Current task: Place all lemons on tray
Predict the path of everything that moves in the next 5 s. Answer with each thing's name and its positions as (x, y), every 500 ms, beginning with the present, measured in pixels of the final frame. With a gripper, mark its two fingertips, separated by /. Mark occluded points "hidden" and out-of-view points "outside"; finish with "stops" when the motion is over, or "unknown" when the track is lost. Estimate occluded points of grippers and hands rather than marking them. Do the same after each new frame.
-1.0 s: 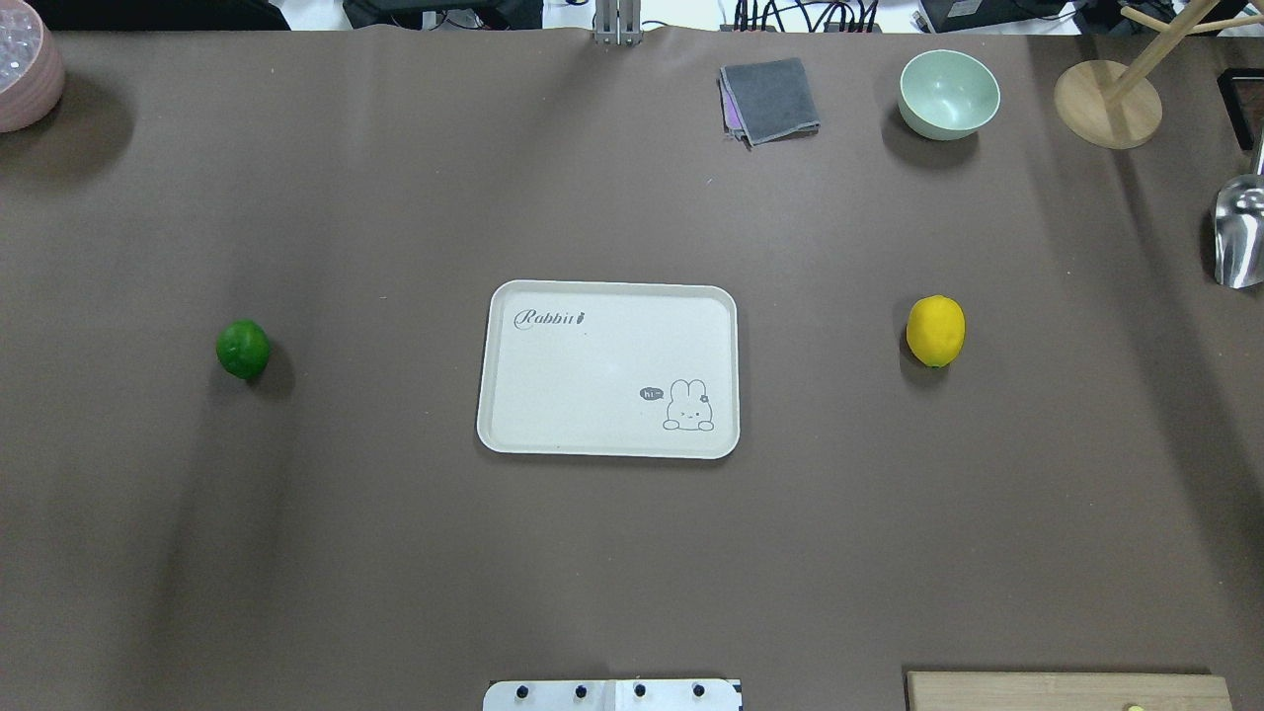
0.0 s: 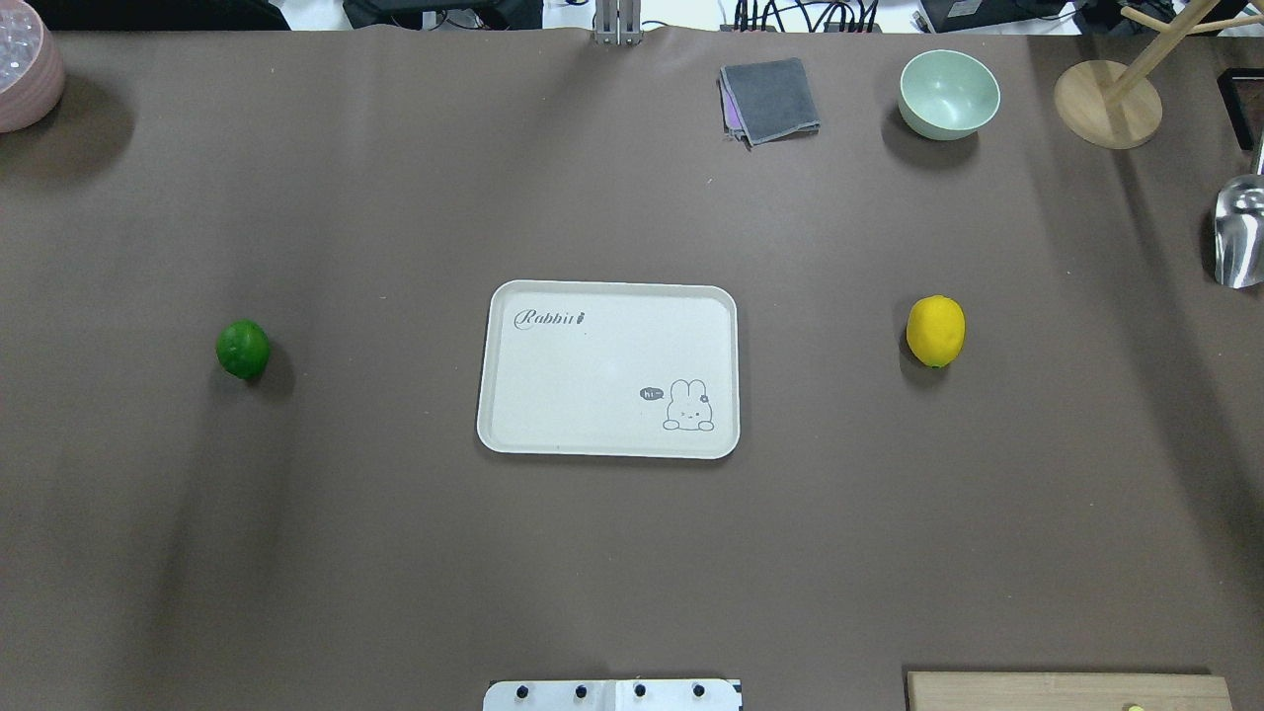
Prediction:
green lime: (243, 350) (243, 350) (243, 350) (243, 350) (243, 350) (243, 350) (243, 350) (243, 350) (242, 352) (262, 323) (393, 326)
yellow lemon: (936, 330) (936, 330) (936, 330) (936, 330) (936, 330) (936, 330) (936, 330) (936, 330) (934, 331) (928, 309) (812, 286)
robot's left gripper: outside outside outside outside (59, 230)/(142, 232) (154, 298)/(231, 296) (183, 337)/(256, 337) (205, 365)/(274, 364) (228, 373)/(270, 372) (255, 342)/(290, 342) (370, 320)/(405, 323)
robot's right gripper: outside outside (1158, 253)/(1234, 253) (1015, 241)/(1092, 248) (927, 270)/(1000, 274) (908, 293)/(978, 294) (904, 313)/(973, 313) (911, 319)/(977, 316) (912, 322)/(956, 320) (905, 301)/(950, 299) (806, 249)/(854, 253)

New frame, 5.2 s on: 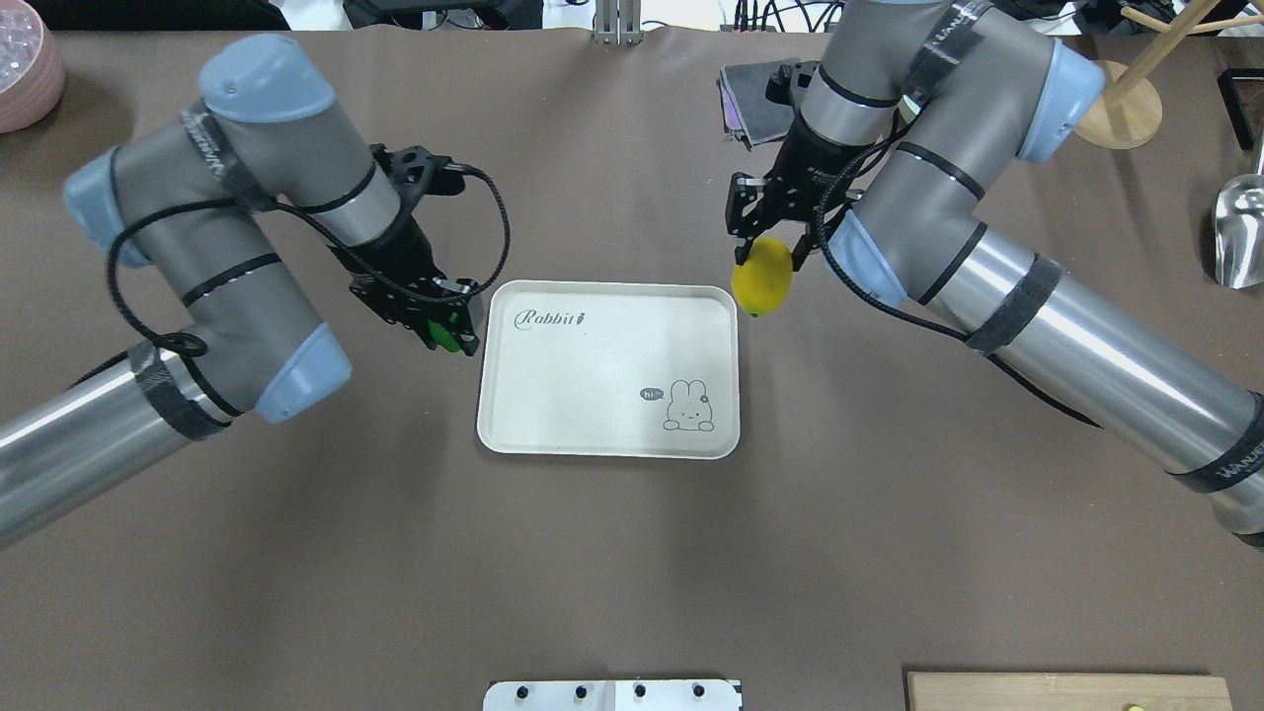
green lime: (448, 328) (511, 342) (526, 348) stops
yellow lemon: (762, 277) (698, 305) (702, 316) stops
robot's left gripper: (432, 341)/(465, 346) (506, 360)/(539, 366) (506, 359)/(538, 365) (470, 334)/(533, 343) (358, 262)/(423, 267) (166, 195)/(239, 203) outside outside outside outside outside
robot's right gripper: (748, 260)/(796, 265) (673, 292)/(721, 298) (688, 308)/(733, 307) (692, 297)/(751, 297) (764, 220)/(830, 228) (903, 267)/(962, 268) (1074, 303)/(1132, 289) (1225, 273)/outside outside outside outside

